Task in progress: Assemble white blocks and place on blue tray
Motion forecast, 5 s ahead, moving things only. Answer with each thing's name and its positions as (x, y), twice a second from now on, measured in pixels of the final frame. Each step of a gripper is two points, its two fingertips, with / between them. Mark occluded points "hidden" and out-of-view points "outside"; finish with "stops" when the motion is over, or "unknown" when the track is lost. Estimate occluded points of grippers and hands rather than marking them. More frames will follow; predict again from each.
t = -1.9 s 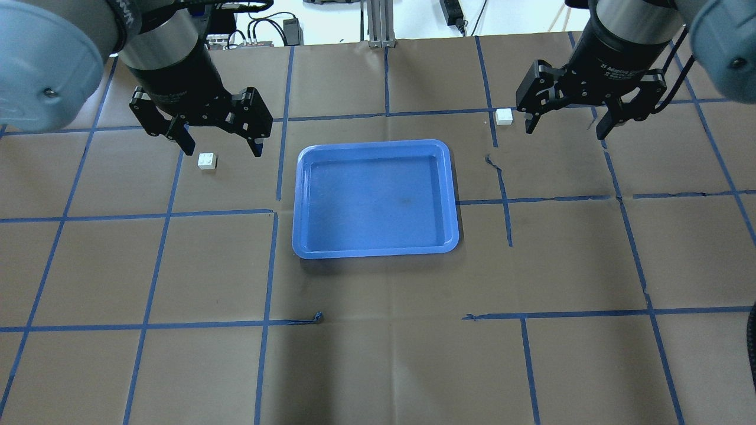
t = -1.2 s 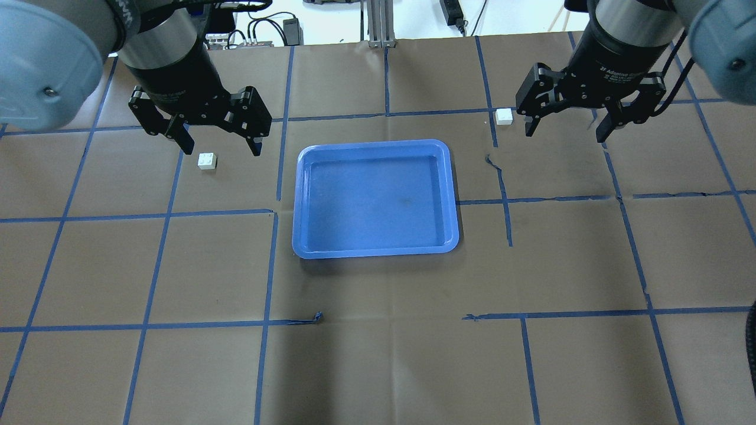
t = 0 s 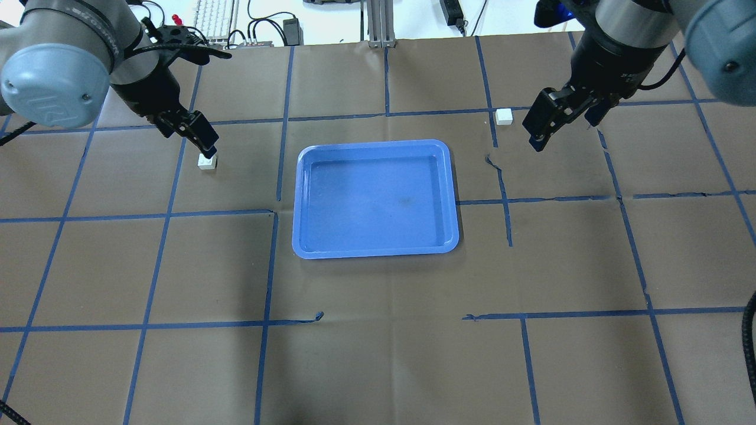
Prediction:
white block: (207, 162) (207, 162) (207, 162) (207, 162) (207, 162) (207, 162) (232, 162) (272, 163) (313, 164) (339, 175) (356, 194)
robot's left gripper: (173, 134)/(210, 153) (190, 127)/(203, 160) (200, 121)/(201, 156) (207, 129)/(204, 162) (209, 141)/(206, 172) (207, 145)/(205, 175) (205, 155)/(204, 167) (211, 143)/(210, 155) (299, 146)/(296, 159) (351, 177)/(351, 191) (359, 192)/(359, 206)
robot's right gripper: (536, 145)/(587, 123) (562, 149)/(583, 110) (594, 105)/(600, 63) (583, 58)/(579, 19) (542, 73)/(534, 38) (524, 103)/(516, 71) (520, 115)/(511, 84) (517, 129)/(507, 99) (515, 135)/(505, 105) (515, 134)/(506, 105) (509, 125)/(506, 114)

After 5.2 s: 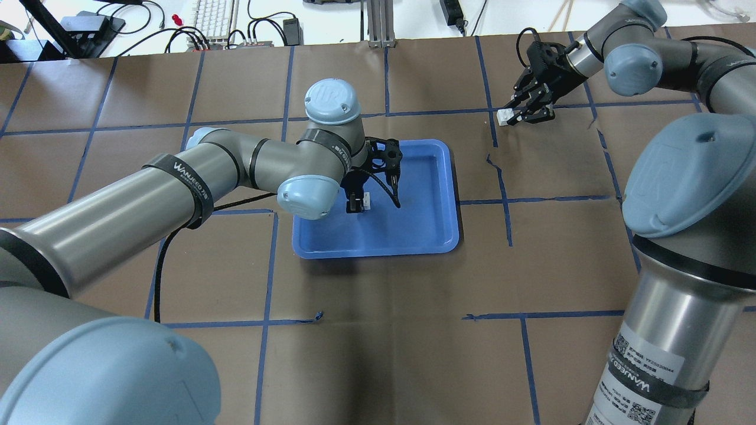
white block: (504, 117) (513, 102) (517, 104) (519, 115) (500, 138) (449, 155) (403, 166) (392, 181) (386, 190) (381, 199) (377, 206)
robot's left gripper: (359, 194)/(359, 208) (359, 189)/(359, 214) (354, 172)/(355, 209) (325, 157)/(326, 199) (292, 150)/(292, 199) (279, 144)/(297, 192) (265, 113)/(319, 135) (247, 108)/(309, 111) (175, 97)/(236, 90) (166, 119)/(228, 112) (163, 140)/(226, 134)
robot's right gripper: (510, 122)/(507, 110) (517, 108)/(514, 95) (523, 112)/(520, 99) (523, 124)/(520, 110) (505, 146)/(503, 132) (449, 161)/(449, 146) (401, 174)/(401, 159) (395, 190)/(395, 175) (388, 201)/(388, 187) (382, 208)/(383, 194) (378, 213)/(379, 199)

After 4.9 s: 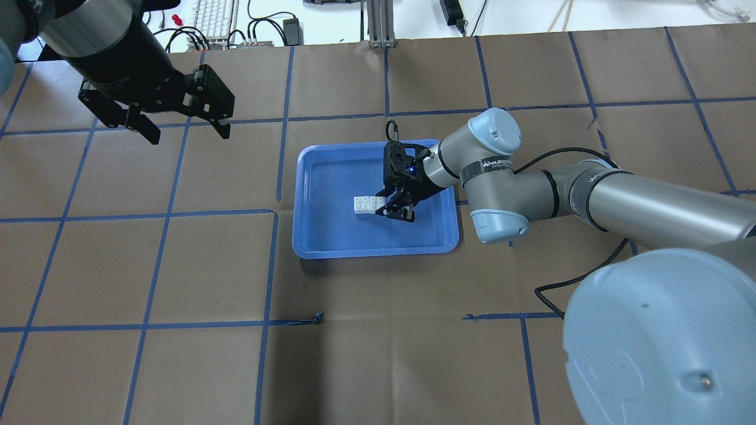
robot's right gripper: (380, 212)/(380, 198) (377, 215)/(377, 201) (377, 215)/(378, 201) (377, 212)/(378, 198) (377, 213)/(378, 199) (377, 214)/(377, 200) (376, 215)/(377, 198) (376, 214)/(377, 197) (377, 211)/(378, 189) (388, 186)/(395, 150) (448, 185)/(465, 152)

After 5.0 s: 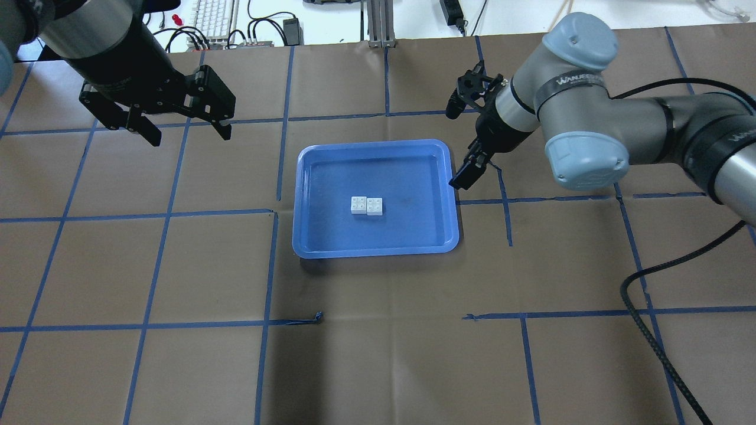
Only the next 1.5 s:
robot's right gripper: (454, 184)/(473, 152) (508, 174)/(550, 156) (523, 153)/(582, 152) (530, 139)/(594, 142)

